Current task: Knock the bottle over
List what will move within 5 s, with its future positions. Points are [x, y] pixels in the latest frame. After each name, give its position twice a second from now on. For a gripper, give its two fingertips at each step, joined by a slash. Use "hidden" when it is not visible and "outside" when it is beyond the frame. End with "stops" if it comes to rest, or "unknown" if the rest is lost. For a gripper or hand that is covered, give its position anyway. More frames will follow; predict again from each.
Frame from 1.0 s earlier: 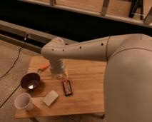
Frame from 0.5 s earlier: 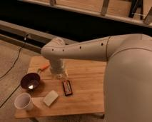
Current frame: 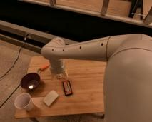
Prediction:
clear plastic bottle with white label: [58, 68] [58, 68] [58, 68] [58, 68] [58, 68] [58, 68] [58, 68] [58, 68] [58, 68] [58, 67] [60, 62]
robot's right gripper: [53, 80]/[68, 79] [53, 80]/[68, 79] [53, 80]/[68, 79] [53, 80]/[68, 78] [52, 81]/[66, 77] [53, 81]/[61, 78] [56, 77]/[57, 77] [55, 77]/[56, 77] [55, 77]/[56, 77] [54, 60]/[55, 60] [55, 49]/[56, 49]

